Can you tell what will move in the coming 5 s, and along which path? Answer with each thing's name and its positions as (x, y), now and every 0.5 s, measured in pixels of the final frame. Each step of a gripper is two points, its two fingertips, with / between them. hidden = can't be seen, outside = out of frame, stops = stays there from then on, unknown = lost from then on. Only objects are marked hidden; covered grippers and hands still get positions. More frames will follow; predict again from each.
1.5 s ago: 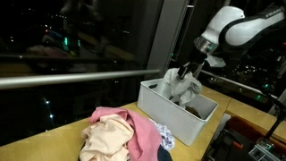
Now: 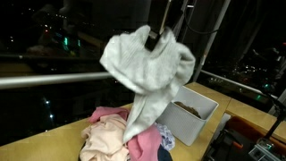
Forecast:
light grey cloth: (150, 75) (140, 96) (130, 117) (122, 133) stops
red plush radish: hidden hidden hidden hidden hidden hidden hidden hidden hidden (169, 101) (173, 79)
gripper: (152, 46)/(150, 47) (159, 50)/(150, 52) (173, 58)/(163, 62) (178, 70)/(169, 73) (173, 84)/(165, 87) (172, 96)/(163, 100) (171, 98)/(163, 102) (170, 104)/(161, 108) (167, 108)/(163, 110) (165, 101)/(164, 101) (169, 74)/(168, 74)

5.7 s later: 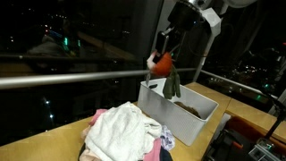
red plush radish: (164, 71) (152, 94) (121, 107) (117, 109) stops
brown plush animal: (187, 113) (187, 113) (187, 113) (187, 113) (187, 113) (187, 113) (187, 112) (187, 112) (187, 111) (186, 109) (187, 101)
gripper: (157, 62)/(156, 62) (161, 69)/(155, 70) (175, 71)/(166, 73) (187, 77)/(180, 80) (190, 88)/(183, 92) (191, 100)/(186, 105) (189, 109)/(185, 116) (189, 108)/(186, 114) (187, 109)/(185, 112) (186, 109)/(186, 111) (189, 100)/(189, 101)

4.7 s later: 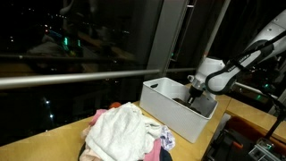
light grey cloth: (122, 133) (122, 133) (122, 133) (122, 133) (122, 133) (123, 133) (124, 133) (124, 133) (124, 133) (125, 133) (130, 133)
brown plush animal: (186, 109) (188, 97) (190, 86) (185, 79) (166, 78) (163, 101) (159, 124) stops
lilac patterned cloth: (160, 137) (160, 137) (160, 137) (160, 137) (160, 137) (161, 140) (162, 143) stops
gripper: (186, 108)/(186, 109) (194, 94)/(193, 94) (203, 81)/(203, 82) (193, 79)/(193, 81) (174, 78)/(174, 80) (168, 80)/(167, 86) (174, 80)/(172, 91) (172, 85)/(171, 98) (153, 85)/(150, 100) (131, 109)/(123, 129) (135, 127)/(129, 148)

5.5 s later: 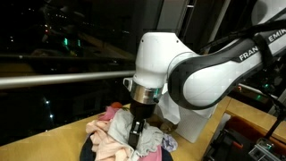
light grey cloth: (135, 133) (141, 120) (157, 104) (170, 90) (183, 77) (194, 65) hidden hidden hidden hidden hidden
peach cloth: (110, 143) (120, 136) (126, 130) stops
white towel: (130, 153) (136, 146) (137, 142) stops
navy garment: (126, 152) (130, 143) stops
pink garment: (133, 135) (138, 128) (140, 124) stops
lilac patterned cloth: (162, 143) (133, 139) stops
gripper: (137, 133)/(133, 146) (143, 129)/(142, 131) (159, 112)/(159, 112) (177, 69)/(177, 69) (199, 55)/(199, 55) (193, 68)/(193, 68) (187, 74)/(186, 75) (184, 71)/(182, 74) (167, 70)/(164, 74) (148, 81)/(142, 88) (138, 111)/(132, 124)

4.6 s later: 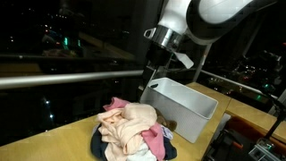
peach cloth: (126, 129) (126, 130) (126, 132) (127, 131) (139, 112) (154, 89) (176, 68) (196, 61) (194, 80) (186, 102) (183, 111)
pink garment: (139, 125) (139, 125) (139, 125) (139, 125) (139, 122) (140, 118) (141, 115) stops
gripper: (145, 86)/(139, 94) (138, 116)/(132, 130) (138, 127)/(133, 138) (138, 131)/(137, 134) (148, 118)/(148, 119) (167, 77)/(167, 78) (196, 40)/(195, 40) (213, 42)/(213, 42) (211, 51)/(211, 51) (209, 52)/(208, 53) (197, 55)/(196, 58)

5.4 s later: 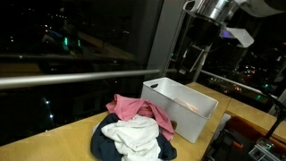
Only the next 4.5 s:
white towel: (135, 138) (135, 138) (135, 138) (135, 138) (135, 139) (135, 139) (136, 135) (150, 126) (164, 117) (184, 92)
navy garment: (130, 142) (130, 142) (130, 142) (130, 142) (130, 142) (131, 141) (132, 139) (133, 136) (135, 132) (151, 114)
gripper: (178, 70)/(177, 78) (163, 97)/(161, 111) (148, 127)/(147, 149) (133, 123)/(128, 142) (128, 128)/(123, 146) (128, 132)/(123, 144) (127, 136)/(126, 138) (135, 132)/(135, 132) (157, 108)/(157, 108) (181, 76)/(181, 76)

